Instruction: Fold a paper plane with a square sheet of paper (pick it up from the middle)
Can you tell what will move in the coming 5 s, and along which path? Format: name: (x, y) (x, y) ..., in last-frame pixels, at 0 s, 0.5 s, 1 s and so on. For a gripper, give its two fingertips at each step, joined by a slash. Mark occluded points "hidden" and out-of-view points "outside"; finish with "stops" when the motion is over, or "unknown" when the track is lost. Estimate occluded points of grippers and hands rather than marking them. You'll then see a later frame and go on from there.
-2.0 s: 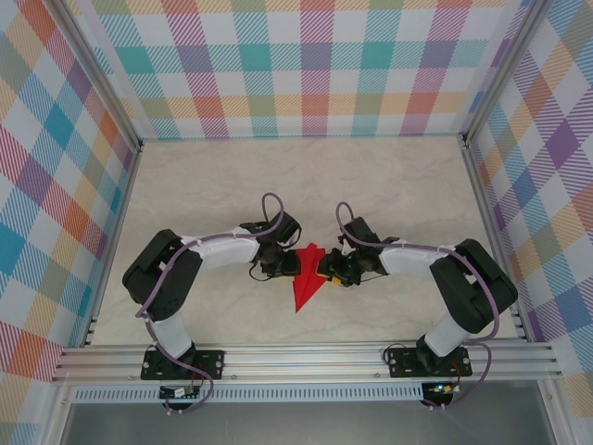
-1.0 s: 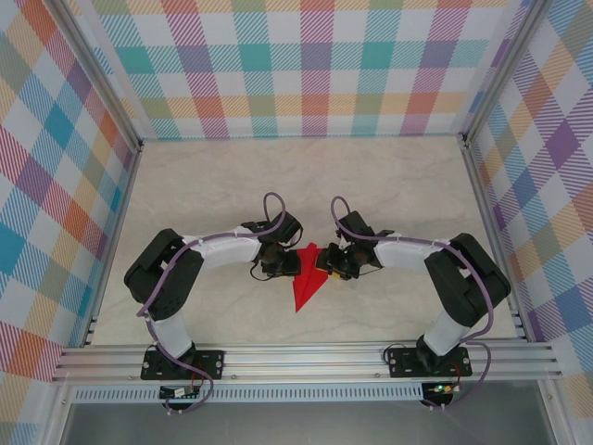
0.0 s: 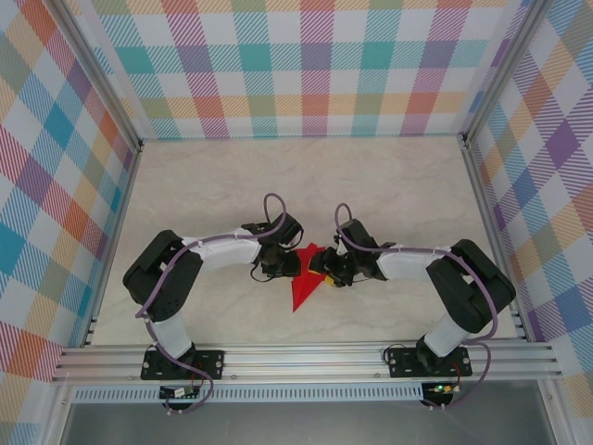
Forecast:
red folded paper: (306, 270) (305, 270) (304, 270) (314, 265) (340, 257) (315, 261) stops
robot's left gripper: (288, 274)/(296, 274) (288, 274)/(296, 274) (288, 274)/(296, 274) (276, 269)/(287, 267) (232, 268)/(248, 263) (222, 268)/(238, 261) (239, 274)/(256, 269) (263, 275)/(278, 270) (272, 275)/(286, 270) (282, 273)/(296, 267) (292, 271)/(302, 265)
robot's right gripper: (309, 270)/(320, 277) (306, 268)/(314, 273) (304, 267)/(308, 270) (309, 259)/(310, 259) (343, 241)/(345, 241) (298, 260)/(310, 257) (312, 247)/(337, 252) (315, 261)/(316, 261) (314, 269)/(314, 269) (320, 271)/(320, 271) (321, 271)/(321, 271)

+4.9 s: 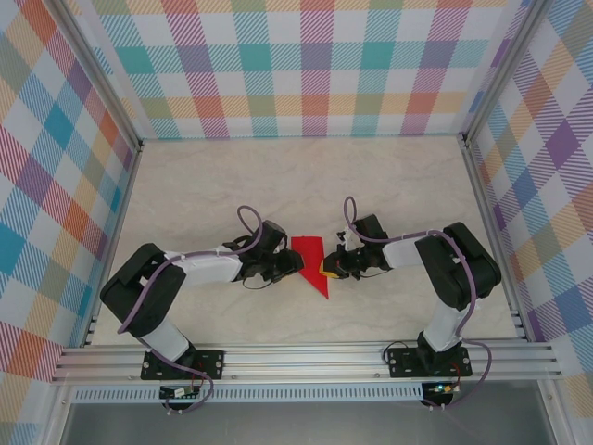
robot's left gripper: (290, 271)/(301, 266) (302, 265)/(306, 263) (304, 264)/(304, 264) (305, 262)/(305, 262) (306, 260)/(306, 260) (306, 260)/(306, 260) (306, 260)/(306, 260) (303, 261)/(307, 259) (287, 252)/(302, 245) (291, 257)/(308, 250) (301, 259)/(303, 258)
robot's right gripper: (321, 271)/(321, 271) (321, 271)/(321, 271) (322, 263)/(327, 266) (319, 281)/(328, 278) (315, 290)/(327, 282) (306, 290)/(317, 280) (313, 284)/(317, 280) (316, 281)/(316, 281) (315, 281)/(315, 281) (314, 284)/(314, 284) (316, 287)/(318, 286)

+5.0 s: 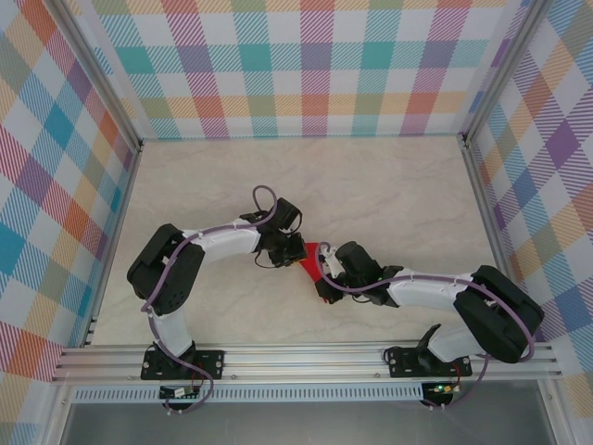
robot's left gripper: (301, 259)/(303, 258) (301, 260)/(301, 260) (301, 261)/(301, 261) (301, 260)/(301, 260) (286, 255)/(303, 248) (267, 258)/(284, 249) (283, 262)/(293, 256) (305, 267)/(314, 263) (313, 266)/(322, 261) (313, 266)/(323, 262) (315, 271)/(325, 267)

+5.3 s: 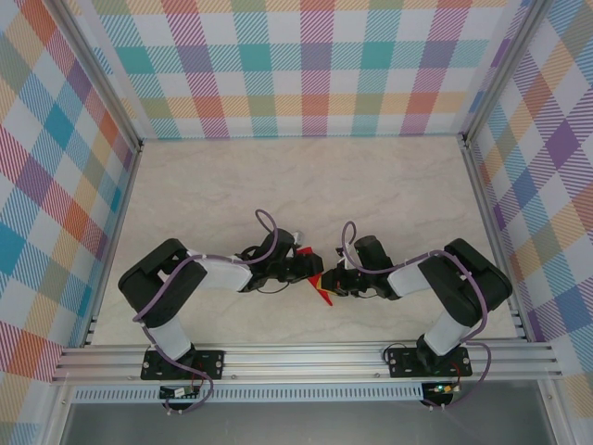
robot's right gripper: (318, 285)/(318, 286) (317, 286)/(318, 286) (317, 285)/(320, 286) (321, 285)/(324, 287) (323, 293)/(325, 294) (322, 290)/(326, 292) (323, 294)/(324, 294) (322, 297)/(324, 297) (325, 299)/(326, 300) (326, 299)/(328, 300) (328, 302)/(330, 303)

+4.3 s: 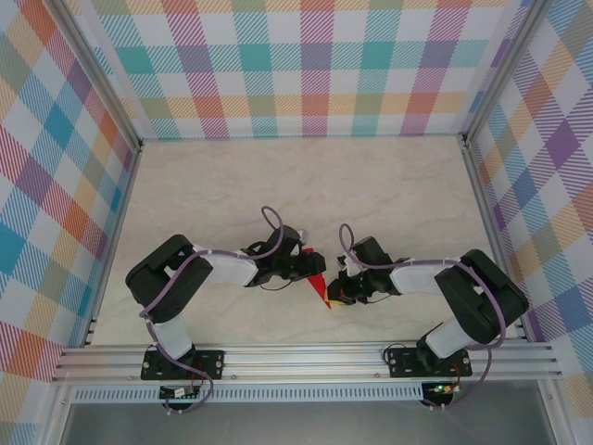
robot's right gripper: (326, 300)/(327, 300) (328, 302)/(330, 302) (334, 299)/(336, 299) (319, 296)/(320, 297) (322, 301)/(324, 302) (328, 305)/(330, 306) (329, 300)/(331, 300) (317, 292)/(319, 293) (324, 296)/(326, 297) (324, 294)/(326, 295) (319, 300)/(321, 300)

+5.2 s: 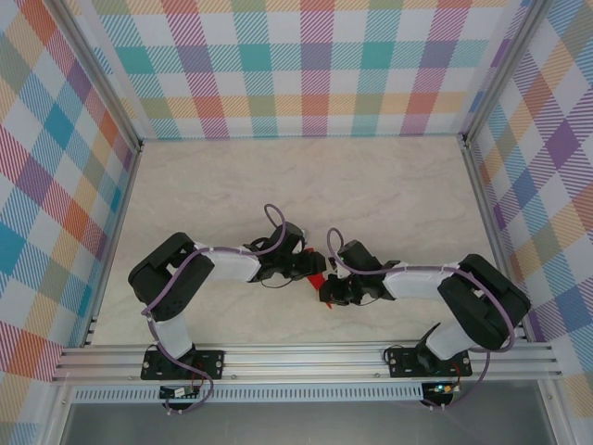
robot's left gripper: (316, 272)/(325, 269) (316, 272)/(325, 269) (316, 272)/(326, 269) (316, 272)/(326, 269) (315, 270)/(326, 268) (315, 269)/(325, 267) (308, 263)/(320, 259) (306, 259)/(317, 255) (298, 250)/(310, 245) (285, 238)/(297, 234) (309, 253)/(316, 252)
robot's right gripper: (320, 300)/(322, 301) (330, 309)/(333, 310) (316, 289)/(319, 290) (316, 291)/(318, 292) stops

